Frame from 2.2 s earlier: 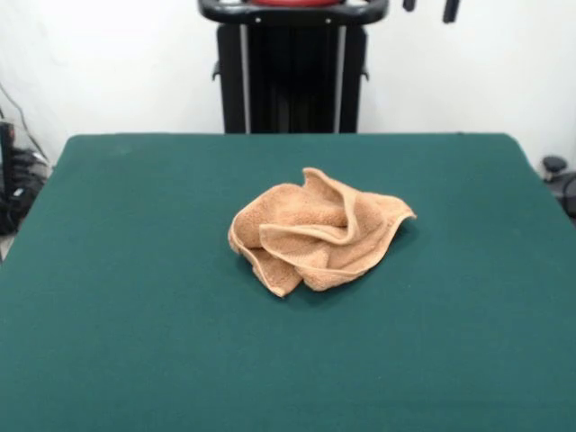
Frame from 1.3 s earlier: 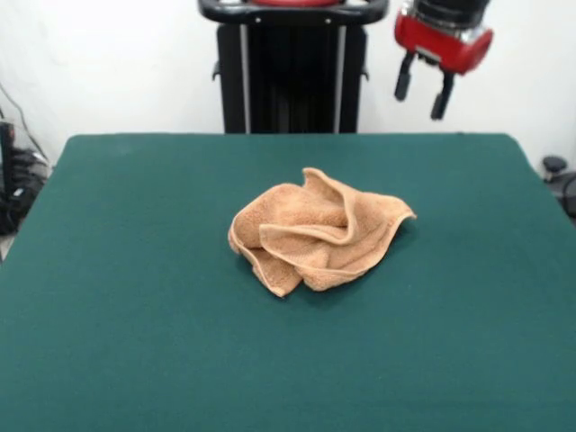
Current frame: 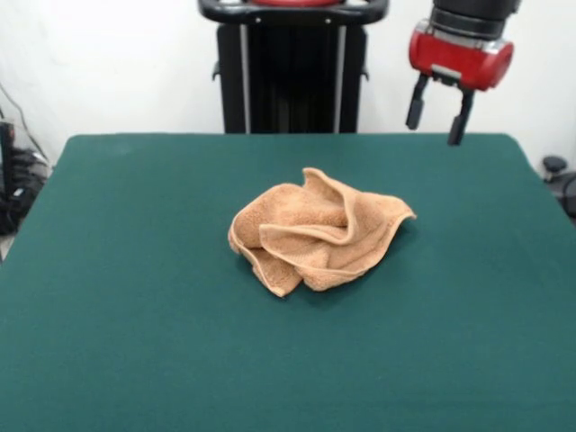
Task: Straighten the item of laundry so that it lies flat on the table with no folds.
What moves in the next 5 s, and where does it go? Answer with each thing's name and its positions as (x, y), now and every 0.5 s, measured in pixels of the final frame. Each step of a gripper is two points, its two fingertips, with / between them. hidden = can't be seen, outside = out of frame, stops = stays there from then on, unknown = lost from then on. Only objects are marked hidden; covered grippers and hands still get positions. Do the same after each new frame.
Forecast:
gripper: (450, 145)/(419, 133) (438, 154)/(407, 142) (447, 153)/(415, 141) (444, 159)/(412, 148) (424, 166)/(393, 154) (425, 166)/(392, 155) (434, 158)/(400, 150) (410, 157)/(376, 148) (421, 161)/(386, 155) (439, 166)/(402, 164) (405, 176)/(367, 179)

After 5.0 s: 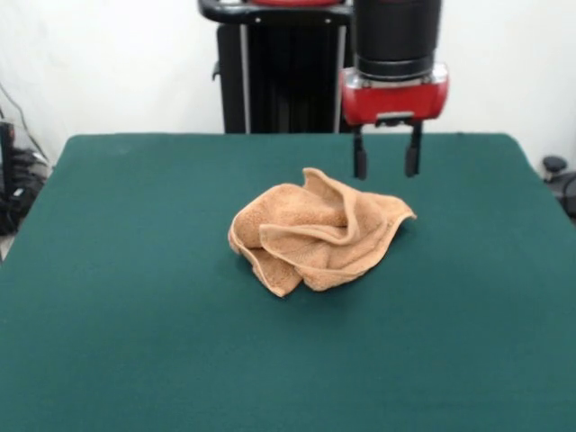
gripper: (411, 175)/(373, 177) (379, 186)/(343, 191) (391, 175)/(357, 181) (383, 159)/(352, 166) (350, 148)/(318, 154) (331, 131)/(299, 135) (346, 131)/(315, 136) (357, 139)/(329, 145) (353, 154)/(327, 161) (353, 157)/(327, 165) (351, 158)/(326, 166)

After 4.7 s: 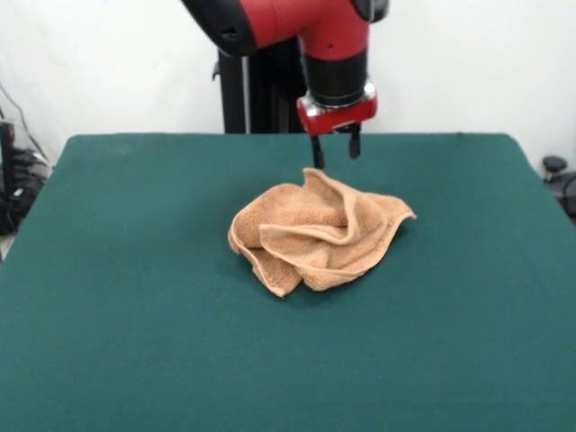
gripper: (353, 157)/(328, 165) (348, 158)/(322, 166) (334, 153)/(306, 159) (336, 142)/(307, 146) (346, 147)/(319, 151) (343, 161)/(317, 166) (332, 175)/(306, 179) (327, 176)/(302, 180) (333, 179)/(309, 184) (336, 185)/(311, 190) (336, 187)/(310, 191)

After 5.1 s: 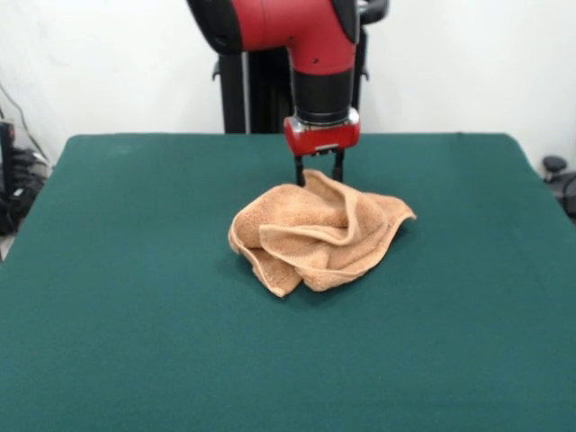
gripper: (336, 187)/(310, 191) (335, 185)/(309, 188) (333, 179)/(306, 182) (334, 179)/(306, 182) (334, 179)/(306, 182) (333, 179)/(305, 182) (329, 179)/(301, 181) (330, 170)/(301, 171) (339, 162)/(309, 164) (339, 162)/(310, 164) (343, 166)/(315, 168)

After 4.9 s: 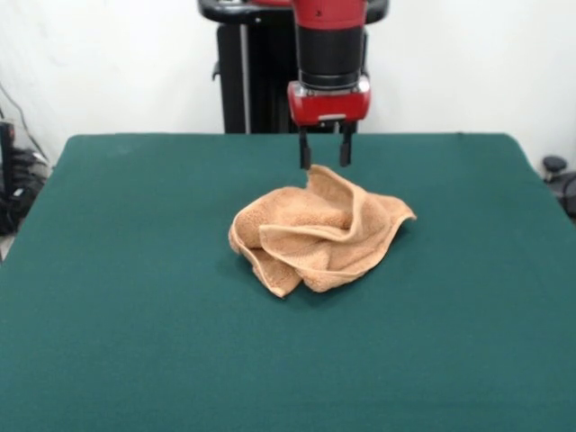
gripper: (343, 165)/(314, 167) (352, 171)/(324, 175) (369, 179)/(341, 187) (377, 180)/(349, 188) (372, 178)/(345, 186) (362, 174)/(336, 181) (372, 175)/(347, 183) (388, 177)/(366, 186) (374, 184)/(350, 192) (368, 189)/(344, 197) (365, 192)/(340, 200)

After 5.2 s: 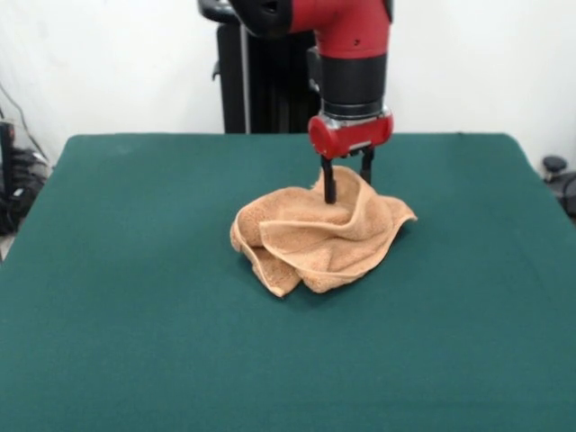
gripper: (364, 193)/(339, 200) (351, 194)/(325, 201) (329, 197)/(302, 204) (327, 201)/(301, 208) (327, 201)/(301, 208) (328, 200)/(301, 207) (331, 187)/(303, 193) (333, 181)/(306, 188) (338, 182)/(312, 189) (347, 182)/(322, 190) (348, 182)/(323, 190)

